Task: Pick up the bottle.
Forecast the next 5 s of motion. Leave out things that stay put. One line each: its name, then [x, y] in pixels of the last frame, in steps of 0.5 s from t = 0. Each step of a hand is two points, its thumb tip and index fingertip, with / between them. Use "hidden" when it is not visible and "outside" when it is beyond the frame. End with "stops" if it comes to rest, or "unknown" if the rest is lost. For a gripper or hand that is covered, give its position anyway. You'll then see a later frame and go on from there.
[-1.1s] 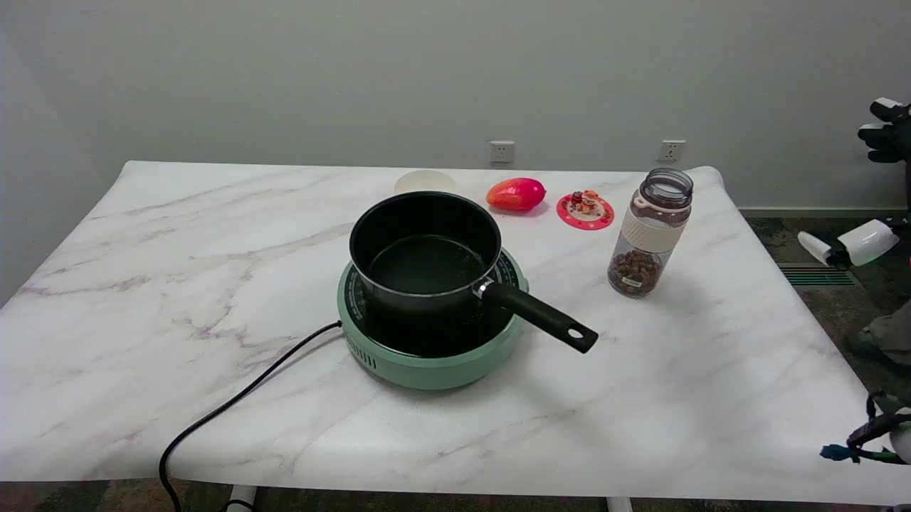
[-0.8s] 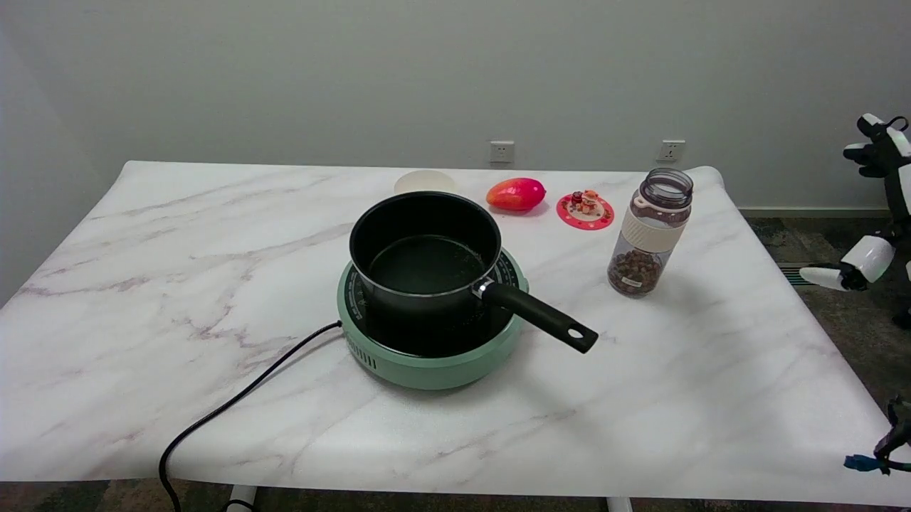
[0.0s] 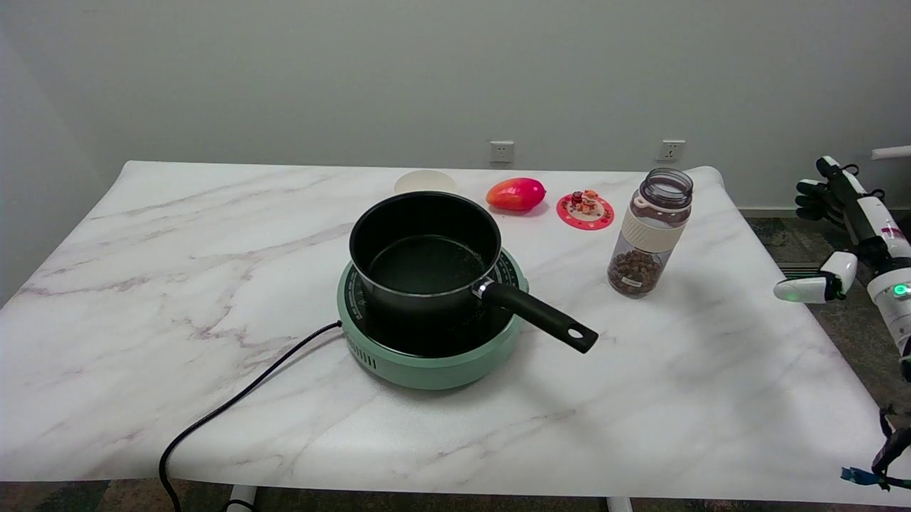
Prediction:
clear bottle with beige sleeve: [651, 233] [651, 233] [651, 233] [651, 233] [651, 233] [651, 233] [651, 233] [651, 233] [653, 234] [657, 236] [647, 208]
right robot hand: [776, 290]/[820, 162] [774, 253]/[817, 142] [769, 253]/[791, 155] [747, 260]/[756, 169] [709, 257]/[712, 170] [677, 256]/[678, 168] [651, 255]/[659, 168] [629, 248]/[644, 172] [625, 241]/[638, 188] [626, 241]/[639, 197] [615, 222]/[625, 170]

